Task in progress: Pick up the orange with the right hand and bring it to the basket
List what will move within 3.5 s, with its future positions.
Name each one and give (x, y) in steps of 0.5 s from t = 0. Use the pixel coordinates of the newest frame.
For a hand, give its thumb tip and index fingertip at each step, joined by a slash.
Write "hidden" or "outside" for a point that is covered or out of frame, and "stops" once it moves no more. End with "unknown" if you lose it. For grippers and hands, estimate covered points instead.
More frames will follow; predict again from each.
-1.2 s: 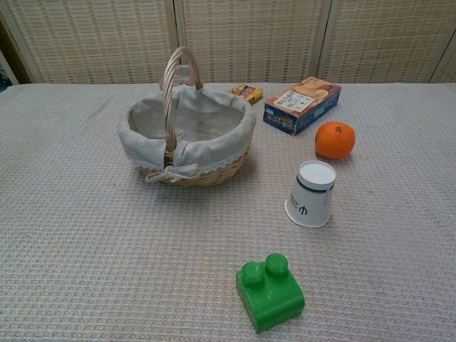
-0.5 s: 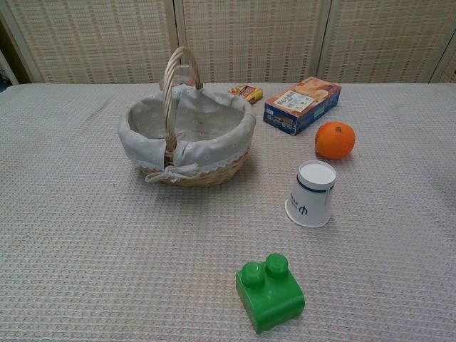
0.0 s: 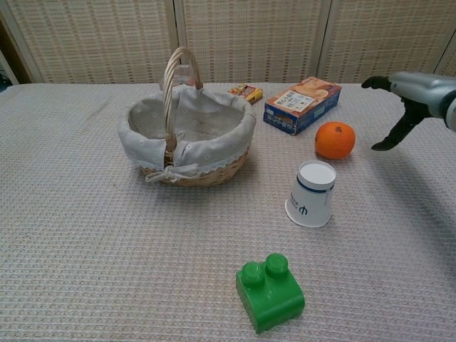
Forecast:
orange: (335, 140) (335, 140) (324, 139) (280, 110) (229, 76) (219, 99) (208, 123) (200, 142)
grey robot hand with black fingers: (373, 148)/(363, 86) (339, 160)/(331, 105) (316, 157)/(312, 106) (267, 129)/(266, 81) (212, 95)/(212, 51) (286, 90)/(299, 44) (360, 85)/(386, 38) (420, 81)/(455, 32)

